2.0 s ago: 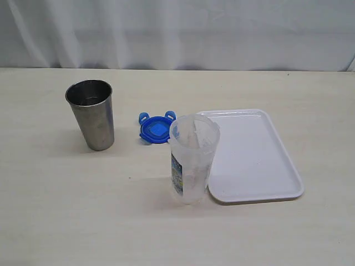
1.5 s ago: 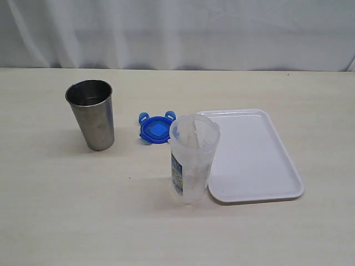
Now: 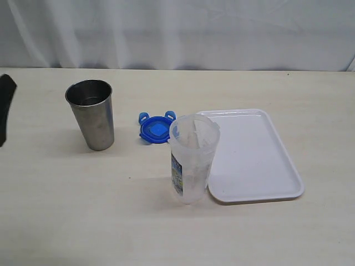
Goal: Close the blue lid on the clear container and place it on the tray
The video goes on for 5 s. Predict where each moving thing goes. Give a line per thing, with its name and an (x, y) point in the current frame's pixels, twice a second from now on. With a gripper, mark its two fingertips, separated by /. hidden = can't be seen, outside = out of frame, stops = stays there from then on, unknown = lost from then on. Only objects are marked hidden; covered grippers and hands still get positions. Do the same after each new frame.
steel cup: (92, 114) (92, 114) (92, 114) (92, 114) (92, 114) (92, 114) (92, 114) (94, 116) (93, 110) (100, 100) (122, 95)
robot's left gripper: outside/(11, 82) (38, 98)/(83, 118) (65, 106)/(102, 126) (77, 100)/(110, 120) (84, 93)/(116, 114) (87, 93)/(118, 113) (87, 93)/(118, 113) (94, 97)/(117, 114) (95, 94)/(117, 111) (92, 76)/(116, 92) (126, 75)/(150, 94)

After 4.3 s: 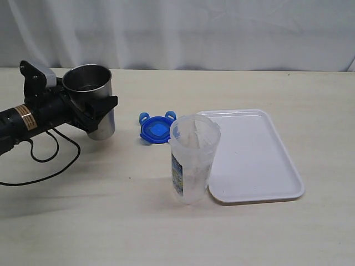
steel cup: (92, 101) (113, 97) (135, 92) (157, 88) (161, 91) (164, 94) (165, 90) (175, 87) stops
robot's left gripper: (93, 82)/(117, 99) (111, 76)/(135, 94) (150, 65)/(173, 87) (159, 67)/(182, 91) (164, 71)/(186, 96) (170, 74)/(190, 103) (172, 69)/(191, 102) (183, 68)/(203, 102) (182, 66)/(201, 105) (182, 65)/(198, 106) (182, 63)/(197, 105)

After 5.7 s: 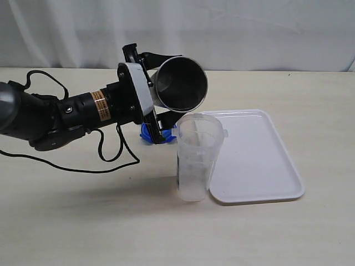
steel cup: (177, 84) (178, 86) (177, 86) (177, 86) (177, 86) (177, 87) (177, 87) (177, 87) (174, 81) (126, 70) (81, 71)
robot's left gripper: (183, 60)/(195, 103) (184, 60)/(194, 103) (183, 59)/(193, 102) (183, 58)/(193, 101) (183, 58)/(192, 101) (184, 58)/(191, 100) (184, 58)/(192, 101) (184, 58)/(192, 101) (177, 58)/(194, 99) (122, 54)/(151, 71) (63, 55)/(92, 61)

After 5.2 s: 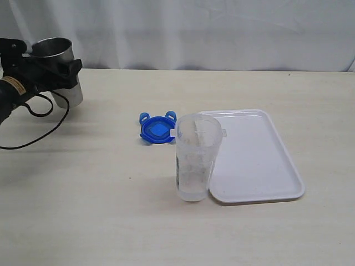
steel cup: (59, 72) (65, 87) (65, 87) (65, 87) (65, 88) (65, 88) (65, 88) (65, 88) (65, 88) (65, 88) hidden
robot's left gripper: (53, 57)/(81, 62) (59, 72)/(86, 79) (60, 71)/(87, 79) (58, 72)/(89, 80) (59, 82)/(90, 90) (50, 92)/(83, 101) (50, 98)/(84, 109) (68, 81)/(68, 81) (3, 109)/(3, 109) (73, 134)/(73, 134) (131, 118)/(131, 118)

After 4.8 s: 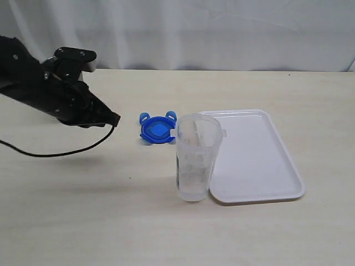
blue lid: (158, 129) (158, 129) (158, 129) (160, 130) (160, 130) (160, 129) (158, 125) (127, 134) (115, 160) (114, 166) (114, 166)
robot's left gripper: (107, 123)/(107, 123) (136, 116)/(146, 120) (137, 113)/(147, 118) (142, 114)/(152, 119) (147, 112)/(157, 116) (149, 117)/(157, 120) (150, 114)/(154, 115) (115, 122)/(120, 123) (98, 155)/(102, 156) (97, 155)/(111, 161) (90, 141)/(105, 147)

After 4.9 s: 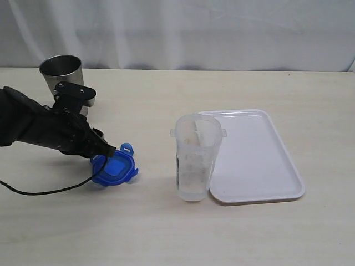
blue lid: (114, 166) (114, 166) (114, 166) (111, 164) (111, 164) (111, 164) (111, 164) (111, 164) (116, 162) (112, 138) (122, 109)
robot's left gripper: (92, 140)/(107, 146) (88, 156)/(102, 160) (91, 153)/(105, 158) (95, 152)/(102, 154) (97, 151)/(103, 154) (94, 139)/(105, 144) (86, 147)/(98, 151) (89, 150)/(100, 154) (99, 153)/(101, 153) (101, 123)/(103, 124) (91, 84)/(93, 84)

